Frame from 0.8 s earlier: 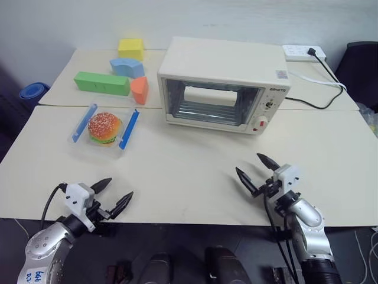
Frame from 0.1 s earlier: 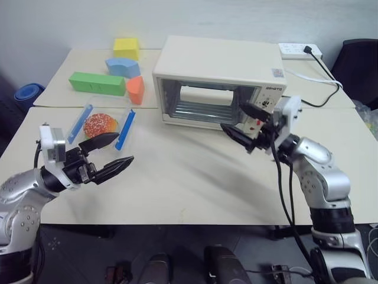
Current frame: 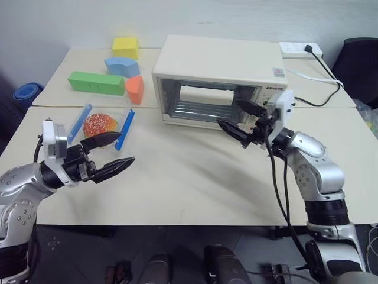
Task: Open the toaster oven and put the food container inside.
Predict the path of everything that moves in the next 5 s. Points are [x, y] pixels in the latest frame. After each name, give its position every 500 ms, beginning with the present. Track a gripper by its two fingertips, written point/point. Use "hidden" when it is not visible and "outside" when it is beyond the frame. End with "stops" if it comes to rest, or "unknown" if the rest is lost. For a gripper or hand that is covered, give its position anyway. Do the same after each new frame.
glass toaster oven door with white handle: [205, 105] [203, 115] [202, 123] [202, 135] [201, 148] stops
clear plastic container with blue clips: [100, 129] [100, 129] [100, 129] [102, 128] [104, 128] [110, 126] [111, 126] [107, 124] [106, 127] [146, 128] [189, 126]
toy hamburger: [100, 130] [100, 130] [100, 129] [102, 129] [104, 128] [109, 126] [110, 126] [105, 127] [102, 132] [139, 132] [180, 128]
left gripper: [122, 133]/[135, 158] [123, 113]/[133, 130] [139, 101]/[144, 109] [166, 119]/[166, 121] [158, 151]/[160, 153] [86, 169]/[103, 166] [64, 160]/[79, 158] [87, 142]/[89, 145] [80, 137]/[82, 141] [115, 120]/[115, 123] [159, 111]/[160, 114]
right gripper: [217, 120]/[236, 101] [209, 142]/[223, 119] [205, 158]/[216, 132] [224, 171]/[237, 147] [253, 182]/[272, 160] [241, 179]/[254, 153] [234, 175]/[244, 146] [233, 171]/[245, 140] [232, 167]/[246, 136] [243, 172]/[258, 144] [252, 180]/[271, 154]

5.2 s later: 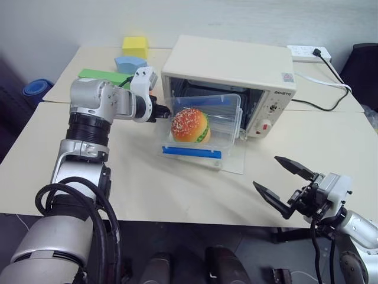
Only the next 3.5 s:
glass toaster oven door with white handle: [203, 149] [202, 149] [206, 149] [205, 147] [205, 148] [204, 148] [205, 140] [206, 126]
clear plastic container with blue clips: [200, 125] [199, 134] [205, 134] [211, 124] [211, 115] [211, 107] stops
toy hamburger: [191, 127] [193, 131] [199, 131] [208, 122] [207, 112] [207, 102] stops
left gripper: [171, 110]/[171, 113] [154, 107]/[155, 110] [169, 139]/[169, 141] [175, 139]/[176, 141] [168, 137]/[169, 140] [160, 134]/[162, 139] [148, 130]/[153, 143] [142, 116]/[150, 139]
right gripper: [253, 182]/[274, 157] [247, 184]/[261, 166] [227, 170]/[231, 166] [227, 158]/[228, 157] [236, 154]/[237, 152] [245, 150]/[246, 148] [251, 148]/[253, 147] [247, 138]/[249, 136]

